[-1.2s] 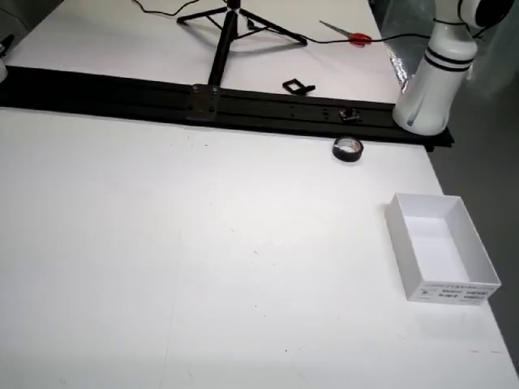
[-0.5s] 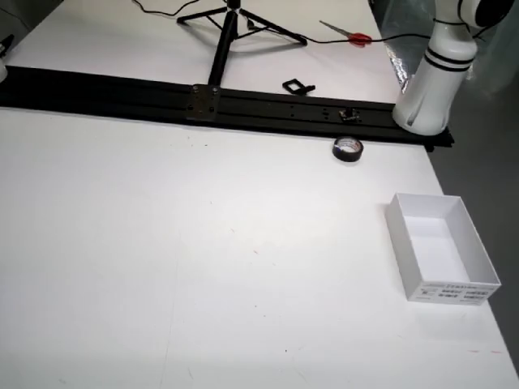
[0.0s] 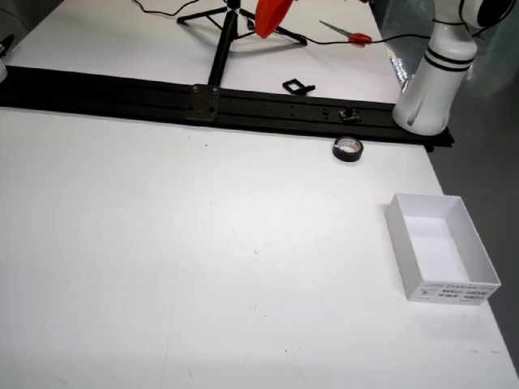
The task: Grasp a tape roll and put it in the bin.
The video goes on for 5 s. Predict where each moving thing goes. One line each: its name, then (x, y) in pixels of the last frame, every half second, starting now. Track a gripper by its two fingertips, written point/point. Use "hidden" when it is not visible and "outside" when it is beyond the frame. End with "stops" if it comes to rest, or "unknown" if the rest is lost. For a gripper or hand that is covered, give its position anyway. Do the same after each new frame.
gripper: (268, 29)/(274, 31) (303, 84)/(306, 80) (340, 129)/(336, 115) (353, 139)/(348, 122) (350, 142)/(346, 123) (341, 156)/(341, 138) (342, 164)/(343, 145) (347, 160)/(349, 142) (350, 153)/(352, 135) (348, 157)/(350, 139) (347, 153)/(347, 151)

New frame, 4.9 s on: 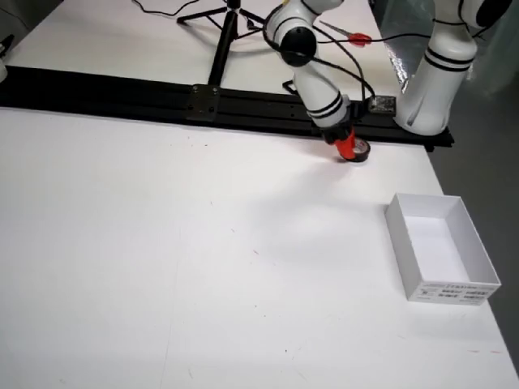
black tape roll: (355, 150) (353, 148) (367, 150) (403, 157) (454, 188) (457, 224) (446, 247) (438, 251) stops
gripper: (347, 155)/(348, 148) (345, 154)/(345, 153) (355, 148)/(355, 148) (402, 154)/(401, 154) (467, 179)/(467, 178) (482, 226)/(482, 225) (456, 245)/(455, 244) (451, 254)/(440, 236) (449, 235)/(449, 235) (400, 166)/(400, 166) (276, 66)/(276, 66)

